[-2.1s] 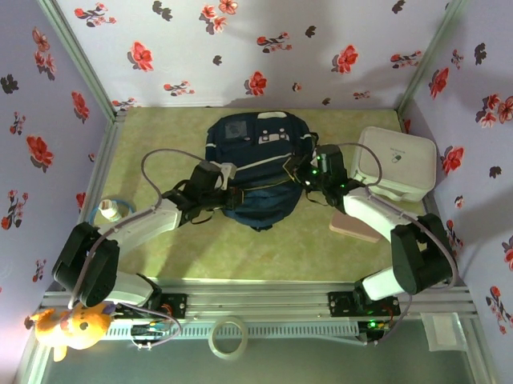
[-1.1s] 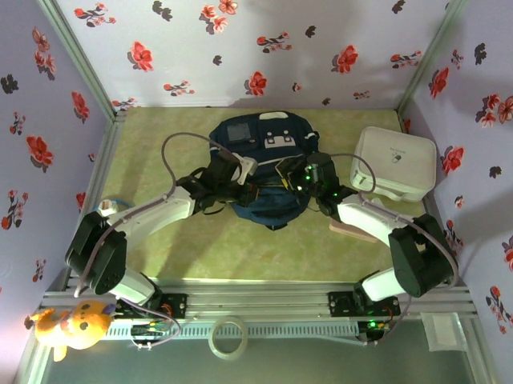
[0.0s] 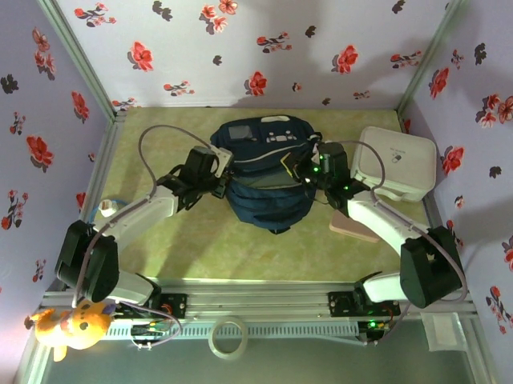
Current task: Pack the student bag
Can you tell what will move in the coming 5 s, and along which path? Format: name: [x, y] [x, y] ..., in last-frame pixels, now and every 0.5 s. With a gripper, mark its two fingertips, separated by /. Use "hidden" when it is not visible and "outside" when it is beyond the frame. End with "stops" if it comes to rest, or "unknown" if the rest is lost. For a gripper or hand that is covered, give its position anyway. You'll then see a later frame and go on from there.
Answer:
navy blue backpack: [266, 171] [265, 166] [265, 166] [257, 165] [249, 163] [241, 162] stops
pink pencil case: [356, 226] [356, 226] [356, 226] [356, 226] [356, 226] [356, 226] [356, 226] [356, 226] [361, 240] stops
left gripper: [230, 182]/[228, 186] [224, 172]/[223, 176] [222, 170]/[220, 174] [213, 167]/[211, 173] [203, 163]/[203, 171] [194, 159]/[195, 169] [195, 157]/[197, 169] [198, 158]/[200, 170] [200, 159]/[202, 171] stops
right gripper: [284, 163]/[287, 169] [280, 158]/[284, 164] [282, 158]/[286, 163] [283, 157]/[288, 164] [284, 156]/[290, 165] [285, 155]/[292, 166] [313, 190]/[325, 200] [315, 195]/[330, 206] [323, 211]/[341, 226] [339, 218]/[362, 247] [344, 222]/[365, 253]

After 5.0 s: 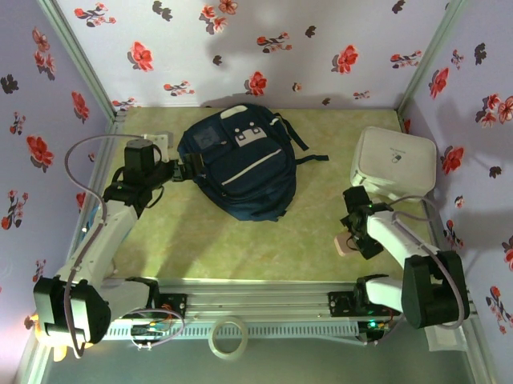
navy blue backpack: [241, 162] [241, 162] [241, 162] [241, 162] [241, 162] [241, 162] [241, 162] [241, 162] [247, 167] [256, 174] [264, 180]
pink pencil case: [361, 239] [348, 234] [321, 221] [322, 221] [321, 218] [316, 214] [312, 212] [312, 212] [306, 206] [295, 195] [283, 185]
left gripper: [202, 160]/[204, 172] [202, 160]/[204, 172] [203, 161]/[204, 173] [208, 163]/[209, 175] [237, 171]/[233, 182] [261, 180]/[253, 189] [270, 188]/[261, 195] [269, 189]/[263, 193] [267, 183]/[264, 185] [267, 174]/[264, 177] [267, 164]/[264, 167]
right gripper: [344, 222]/[365, 253] [334, 224]/[354, 248] [307, 213]/[333, 230] [308, 212]/[334, 229] [309, 207]/[332, 224] [305, 202]/[328, 219] [302, 200]/[324, 218] [301, 199]/[324, 218] [296, 194]/[318, 212] [286, 184]/[308, 202] [276, 174]/[296, 191]

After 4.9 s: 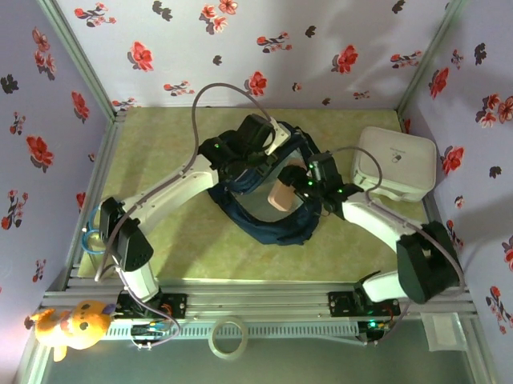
navy blue backpack: [264, 180] [265, 178] [264, 174] [264, 174] [264, 174] [264, 174] [264, 174] [264, 174] [264, 174] [262, 173] [256, 167]
pink pencil case: [287, 187] [269, 174] hidden hidden hidden hidden hidden hidden hidden hidden hidden
left gripper: [267, 166]/[264, 170] [269, 154]/[265, 158] [269, 151]/[265, 154] [269, 151]/[265, 154] [272, 151]/[268, 157] [282, 152]/[275, 162] [259, 159]/[252, 171] [226, 169]/[218, 182] [228, 167]/[215, 186] [226, 168]/[214, 185] [221, 169]/[213, 181]
right gripper: [279, 177]/[300, 194] [265, 162]/[283, 182] [261, 162]/[277, 178] [255, 159]/[272, 176] [265, 161]/[280, 179] [297, 171]/[307, 188] [305, 178]/[315, 194] [296, 182]/[309, 198] [290, 181]/[307, 199] [287, 178]/[304, 194] [285, 166]/[299, 182]

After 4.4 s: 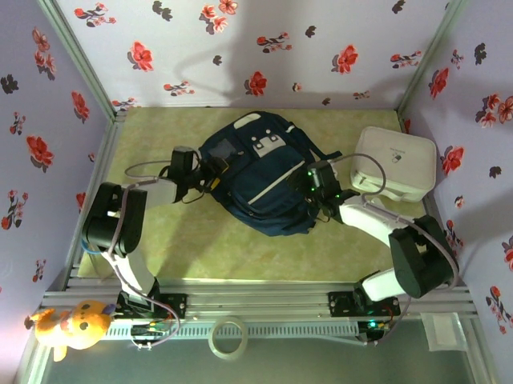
navy blue backpack: [263, 174] [257, 168] [251, 163] [241, 161] [248, 162] [259, 162] stops
left gripper: [227, 168]/[215, 186] [222, 169]/[213, 182] [216, 169]/[211, 178] [210, 174]/[208, 178] [216, 175]/[214, 180] [228, 172]/[225, 177] stops
right gripper: [288, 180]/[305, 196] [286, 169]/[300, 184] [283, 157]/[295, 172] [281, 146]/[289, 162] [285, 144]/[289, 158] [240, 190]/[240, 203] [232, 189]/[234, 203] [225, 186]/[229, 199] [228, 190]/[231, 194] [239, 194]/[242, 198] [248, 197]/[251, 202]

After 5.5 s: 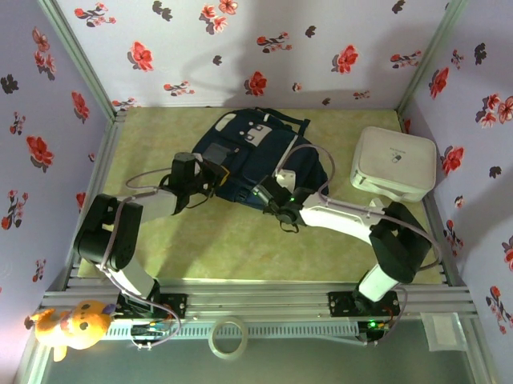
navy blue backpack: [261, 162] [248, 156] [237, 151] [235, 150] [234, 151] [233, 151] [221, 153] [215, 154] [215, 155] [224, 157] [238, 160]
left gripper: [228, 173]/[224, 178] [209, 167]/[203, 180] [212, 167]/[205, 184] [218, 168]/[212, 181] [212, 167]/[208, 177] [203, 165]/[200, 173] [190, 171]/[186, 182] [188, 175]/[182, 188] [191, 177]/[187, 186] [193, 176]/[190, 182] [194, 173]/[191, 178]
right gripper: [256, 198]/[260, 206] [250, 191]/[252, 202] [236, 187]/[237, 194] [232, 186]/[234, 192] [237, 185]/[239, 191] [243, 184]/[245, 190] [214, 186]/[216, 191] [199, 186]/[201, 192] [211, 189]/[213, 194] [222, 196]/[224, 202] [227, 205]/[229, 211]

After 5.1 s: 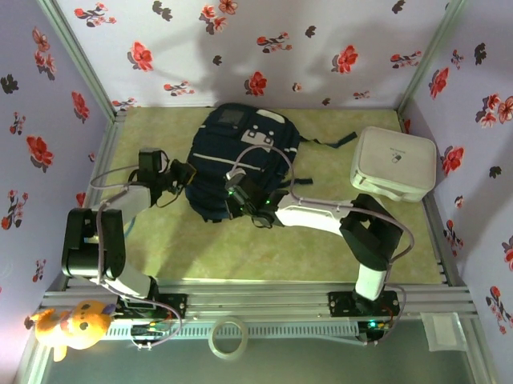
left gripper: [195, 172]/[192, 178] [190, 166]/[182, 183] [200, 171]/[191, 190] [200, 175]/[196, 184] [203, 178]/[200, 183] [201, 178]/[198, 183] stops
right gripper: [228, 207]/[230, 213] [214, 202]/[216, 208] [212, 199]/[214, 205] [213, 200]/[215, 206] [234, 204]/[236, 210] [255, 192]/[256, 198] [264, 183]/[265, 190] [254, 177]/[255, 186] [244, 171]/[245, 182] [237, 171]/[237, 182] [235, 185]/[236, 193]

